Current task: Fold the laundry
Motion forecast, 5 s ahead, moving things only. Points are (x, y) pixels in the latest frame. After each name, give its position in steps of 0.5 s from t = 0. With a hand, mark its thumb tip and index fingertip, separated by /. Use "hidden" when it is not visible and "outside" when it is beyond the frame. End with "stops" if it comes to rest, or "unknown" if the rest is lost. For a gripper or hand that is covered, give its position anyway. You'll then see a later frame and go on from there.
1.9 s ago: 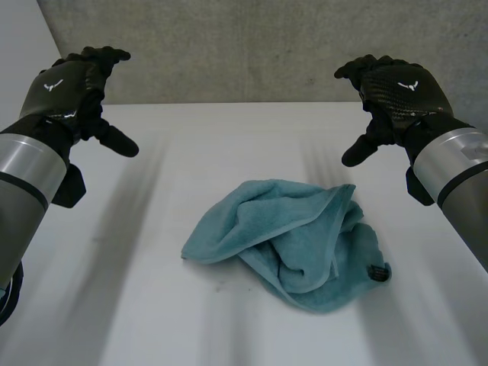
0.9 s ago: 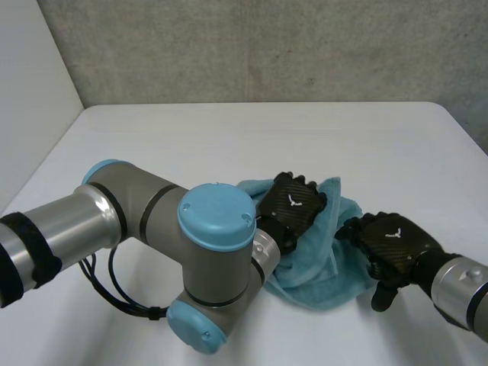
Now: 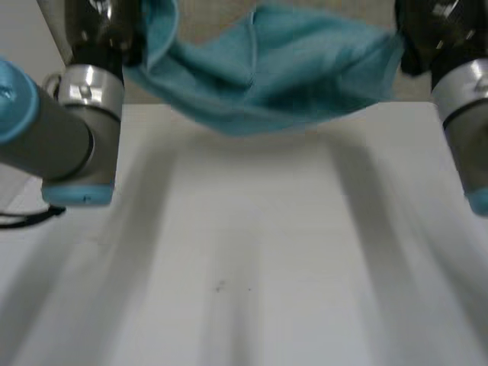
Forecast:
teal towel: (268, 71) (246, 194) (251, 196) (255, 198) (255, 198) (248, 189) (233, 133) (242, 139) (258, 175) (257, 183) (249, 179)
left robot hand: (137, 59)/(143, 27) (128, 183)/(138, 135) (156, 186)/(169, 145) (183, 190)/(201, 156) (198, 193)/(212, 158) (188, 132)/(206, 85) (141, 65)/(154, 31) (134, 104)/(147, 73) (150, 189)/(170, 146) (172, 235)/(204, 173) (165, 237)/(191, 176)
right robot hand: (408, 70)/(399, 38) (368, 219)/(353, 185) (364, 226)/(347, 183) (360, 233)/(341, 181) (360, 230)/(341, 180) (353, 179)/(339, 120) (352, 88)/(338, 51) (345, 128)/(332, 102) (337, 214)/(327, 194) (339, 213)/(331, 196) (352, 170)/(347, 154)

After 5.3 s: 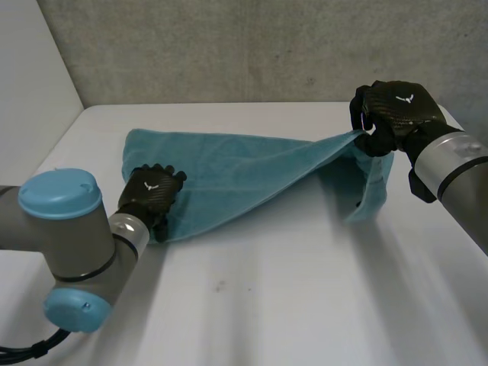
teal towel: (244, 176) (244, 192) (244, 209) (247, 85) (243, 130) (242, 179) (242, 184) (242, 181) (247, 179) (254, 180) (262, 173)
left robot hand: (162, 239)/(184, 177) (142, 228)/(158, 178) (123, 216)/(133, 179) outside (122, 166)/(133, 134) (123, 180)/(135, 147) (123, 184)/(136, 151) (123, 184)/(136, 151) (123, 217)/(135, 175) (98, 227)/(108, 188) (27, 170)/(48, 126)
right robot hand: (360, 144)/(356, 128) (362, 185)/(356, 169) (364, 225)/(356, 210) outside (351, 187)/(332, 153) (356, 225)/(346, 188) (361, 227)/(357, 196) (366, 218)/(366, 196) (421, 157)/(418, 140) (448, 152)/(444, 136) outside

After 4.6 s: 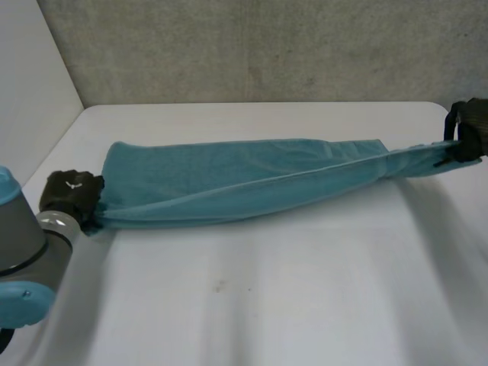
teal towel: (255, 180) (263, 172) (260, 87) (271, 40) (272, 121) (274, 202) (271, 200) (271, 198) (271, 199) (276, 200) (286, 201)
left robot hand: (91, 227)/(101, 190) (11, 156)/(34, 111) (40, 52)/(53, 34) (81, 69)/(92, 27) (77, 143)/(97, 107) (73, 218)/(102, 186) (112, 181)/(127, 160) (126, 167)/(144, 130) (123, 181)/(142, 122) (121, 193)/(139, 125) (121, 199)/(140, 132)
right robot hand: (451, 155)/(448, 139) outside outside (450, 66)/(445, 34) (464, 149)/(446, 110) (479, 231)/(447, 185) (431, 197)/(414, 168) (427, 165)/(414, 116) (442, 212)/(425, 166) (461, 233)/(446, 202) (482, 226)/(473, 210)

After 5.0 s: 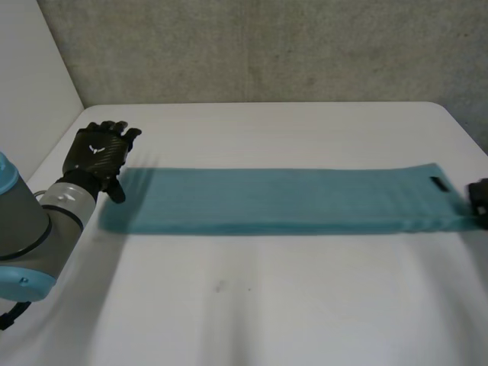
teal towel: (286, 201) (302, 204) (319, 207) (335, 210) (335, 210) (338, 210) (309, 210) (287, 211) (288, 211) (281, 211) (264, 212)
left robot hand: (121, 199)/(140, 132) (123, 203)/(142, 136) (125, 207)/(144, 140) (127, 211)/(146, 144) (129, 212)/(149, 146) (129, 212)/(149, 146) (127, 210)/(147, 144) (138, 209)/(160, 142) (202, 211)/(233, 145) (203, 219)/(233, 153) (162, 211)/(184, 141)
right robot hand: (482, 226)/(473, 210) outside outside outside outside outside outside (233, 220)/(209, 190) (319, 236)/(298, 189) (343, 210)/(324, 169) (258, 209)/(236, 177)

